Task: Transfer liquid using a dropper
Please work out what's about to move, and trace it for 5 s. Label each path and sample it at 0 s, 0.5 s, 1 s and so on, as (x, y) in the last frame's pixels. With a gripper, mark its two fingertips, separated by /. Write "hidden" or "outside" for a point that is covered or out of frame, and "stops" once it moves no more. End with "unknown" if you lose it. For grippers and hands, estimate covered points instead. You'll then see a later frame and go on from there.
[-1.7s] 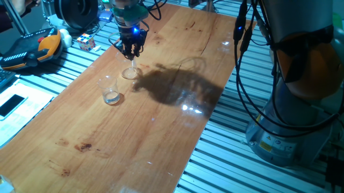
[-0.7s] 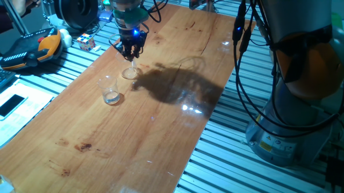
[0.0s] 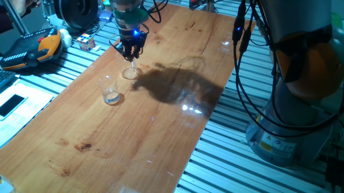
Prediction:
glass dropper with red bulb: (133, 63) (133, 63) (132, 63) (132, 62) (131, 60) (130, 59) (129, 59) (128, 58) (128, 60) (128, 63) (130, 64)
gripper: (131, 59)/(135, 57) (132, 59)/(135, 57) (132, 57)/(134, 56) (132, 56)/(133, 55) (131, 53)/(132, 52) (129, 51)/(130, 50) (128, 49)/(129, 48) (127, 50)/(129, 49) (127, 53)/(129, 51) (127, 55)/(130, 54) (128, 58)/(131, 56)

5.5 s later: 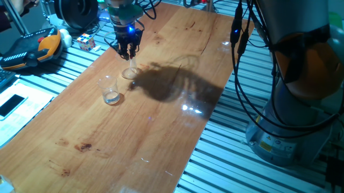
glass dropper with red bulb: (131, 64) (132, 63) (132, 63) (131, 61) (128, 56) (126, 52) (123, 52) (121, 55) (118, 57) (117, 60) (116, 62)
gripper: (127, 58)/(132, 55) (129, 58)/(133, 55) (131, 57)/(132, 56) (130, 54)/(131, 54) (128, 48)/(128, 48) (125, 44)/(125, 44) (122, 43)/(122, 43) (119, 44)/(120, 44) (117, 49)/(117, 49) (115, 55)/(115, 55) (115, 55)/(115, 55)

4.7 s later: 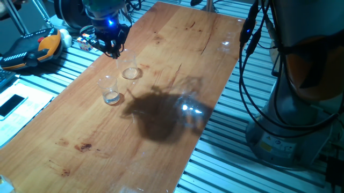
glass dropper with red bulb: (116, 62) (116, 62) (113, 63) (109, 70) (107, 75) (108, 81) (109, 83) stops
gripper: (115, 55)/(116, 55) (115, 55)/(115, 55) (112, 56)/(113, 56) (108, 62)/(108, 61) (106, 68)/(106, 68) (106, 74)/(107, 74) (107, 76)/(107, 76) (108, 77)/(109, 77) stops

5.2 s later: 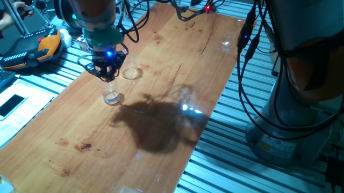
gripper: (109, 79)/(110, 78) (109, 79)/(110, 78) (109, 79)/(111, 78) (109, 79)/(111, 79) (109, 80)/(111, 79) (108, 80)/(112, 79) (108, 81)/(112, 79) (107, 81)/(112, 79) (107, 80)/(113, 78) (111, 71)/(116, 68) (121, 58)/(121, 58)

